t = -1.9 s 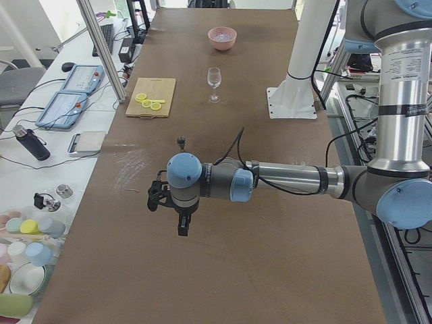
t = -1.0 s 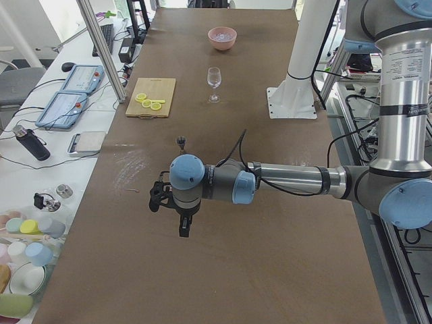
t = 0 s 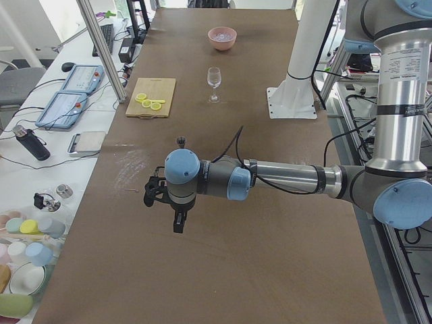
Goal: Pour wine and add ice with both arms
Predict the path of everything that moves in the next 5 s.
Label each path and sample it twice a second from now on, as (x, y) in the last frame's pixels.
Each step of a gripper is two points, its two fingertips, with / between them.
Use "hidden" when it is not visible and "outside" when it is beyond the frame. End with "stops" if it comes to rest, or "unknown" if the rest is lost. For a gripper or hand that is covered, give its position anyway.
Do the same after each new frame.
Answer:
robot's left gripper: (180, 227)/(185, 202) (163, 221)/(174, 198) (155, 216)/(168, 194) (150, 195)/(166, 177) (159, 175)/(176, 162) (163, 163)/(180, 153) (164, 165)/(181, 157) (167, 164)/(183, 156) (173, 164)/(187, 155) (176, 161)/(190, 152) (179, 159)/(192, 149)
robot's right gripper: (208, 5)/outside (208, 5)/outside (208, 5)/outside (206, 6)/(204, 0) (205, 10)/(202, 5) stops

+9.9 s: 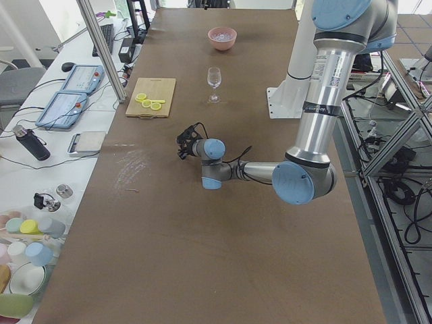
steel jigger: (182, 145) (182, 145) (182, 145) (182, 145) (181, 145) (181, 145) (180, 145) (178, 144) (179, 134) (180, 123) (185, 111)
robot's left gripper: (179, 151)/(187, 144) (180, 151)/(187, 145) (180, 151)/(186, 145) (179, 151)/(185, 145) (178, 151)/(184, 146) (179, 151)/(184, 146) (180, 150)/(183, 148) (180, 148)/(183, 146) (180, 142)/(183, 139) (180, 129)/(182, 127) (186, 116)/(189, 114)

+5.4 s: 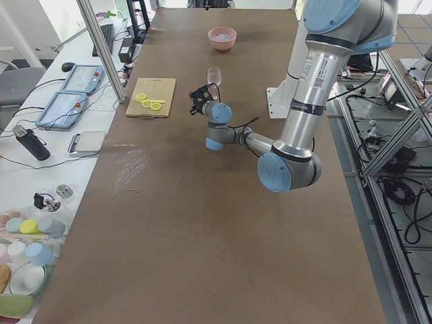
steel jigger: (193, 101) (200, 92) (207, 84) (213, 78) (216, 75) (215, 73) (215, 72) (214, 71) (213, 69) stops
robot's left gripper: (194, 105)/(197, 103) (200, 95)/(203, 93) (206, 88)/(209, 87) (214, 81)/(217, 80) (215, 80)/(218, 79) (216, 78)/(218, 77) (214, 77)/(217, 76) (213, 75)/(216, 75) (211, 73)/(214, 73) stops

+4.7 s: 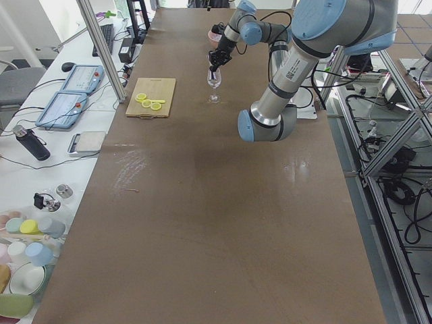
steel jigger: (212, 67) (211, 66) (212, 66) (213, 66) (214, 66) (213, 65) (213, 64) (213, 64) (211, 64) (207, 65) (202, 73)
robot's left gripper: (211, 71)/(213, 72) (210, 71)/(212, 71) (211, 72)/(214, 72) (212, 73)/(215, 74) (213, 70)/(216, 71) (213, 68)/(216, 69) (213, 68)/(215, 69) (212, 67)/(215, 68) (212, 66)/(214, 67) (208, 68)/(211, 68) (202, 74)/(204, 73)

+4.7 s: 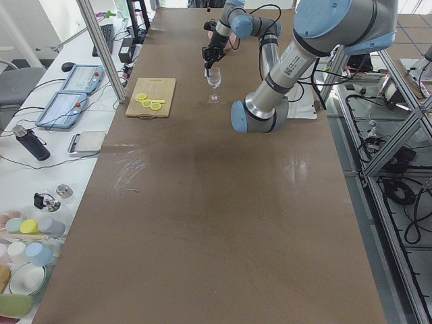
steel jigger: (206, 65) (200, 78) (195, 90) (190, 105) (186, 118) (183, 130) (179, 142) (175, 149) (171, 154) (168, 158) (170, 164)
robot's left gripper: (206, 69)/(208, 69) (200, 78)/(203, 78) (194, 92)/(197, 91) (189, 107)/(192, 106) (185, 122)/(188, 121) (182, 140)/(185, 138) (182, 154)/(184, 152) (177, 151)/(180, 149) (170, 157)/(173, 155) (170, 166)/(173, 164) (171, 172)/(174, 170)

